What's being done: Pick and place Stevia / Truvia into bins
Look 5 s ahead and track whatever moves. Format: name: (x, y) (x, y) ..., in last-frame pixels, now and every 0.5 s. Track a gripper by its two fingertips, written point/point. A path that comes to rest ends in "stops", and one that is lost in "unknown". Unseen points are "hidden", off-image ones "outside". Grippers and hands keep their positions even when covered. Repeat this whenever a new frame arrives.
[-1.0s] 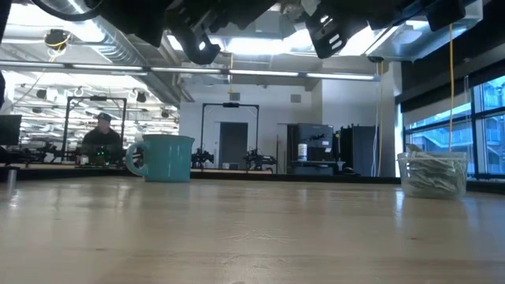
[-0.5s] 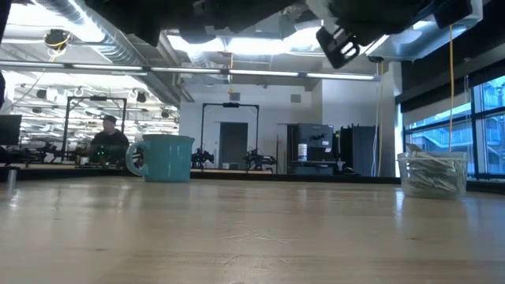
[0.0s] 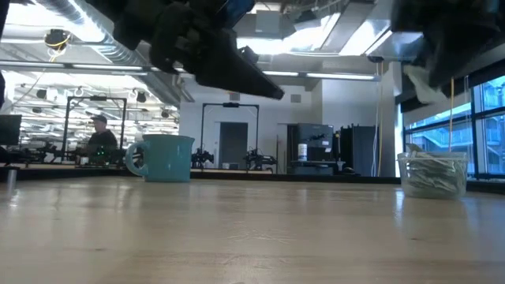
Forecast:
white and green sweetener packet: (426, 84) (427, 128) (428, 137) (429, 147) (427, 151) (426, 151) (426, 152) (426, 155) stops
robot's left gripper: (282, 93)/(278, 92) (275, 95)/(270, 94) (272, 99)/(267, 97) (272, 100)/(267, 98) (271, 101)/(266, 99) (271, 101)/(266, 99) (271, 101)/(266, 99) (271, 101)/(266, 99) (271, 101)/(266, 99) (265, 101)/(259, 100) (210, 51)/(205, 45)
robot's right gripper: (432, 83)/(431, 83) (434, 128)/(434, 128) (442, 146)/(442, 147) (442, 146)/(440, 147) (423, 143)/(422, 145) (419, 143)/(416, 143) (420, 117)/(415, 119) (425, 145)/(420, 145) (433, 165)/(429, 164) (431, 149)/(426, 149) (425, 89)/(419, 94)

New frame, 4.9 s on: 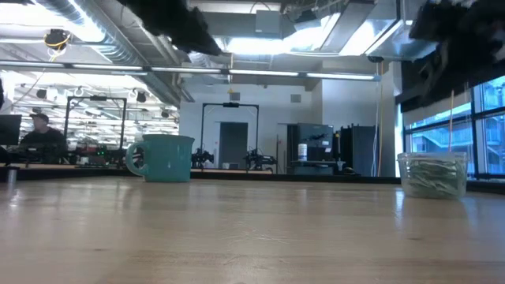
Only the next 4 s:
robot's left gripper: (219, 53)/(214, 47) (173, 47)/(170, 43) (139, 47)/(137, 45) (133, 63)/(132, 61) stops
robot's right gripper: (429, 103)/(424, 108) (427, 72)/(420, 80) (432, 37)/(424, 47) (426, 47)/(418, 56) (421, 67)/(413, 76) stops

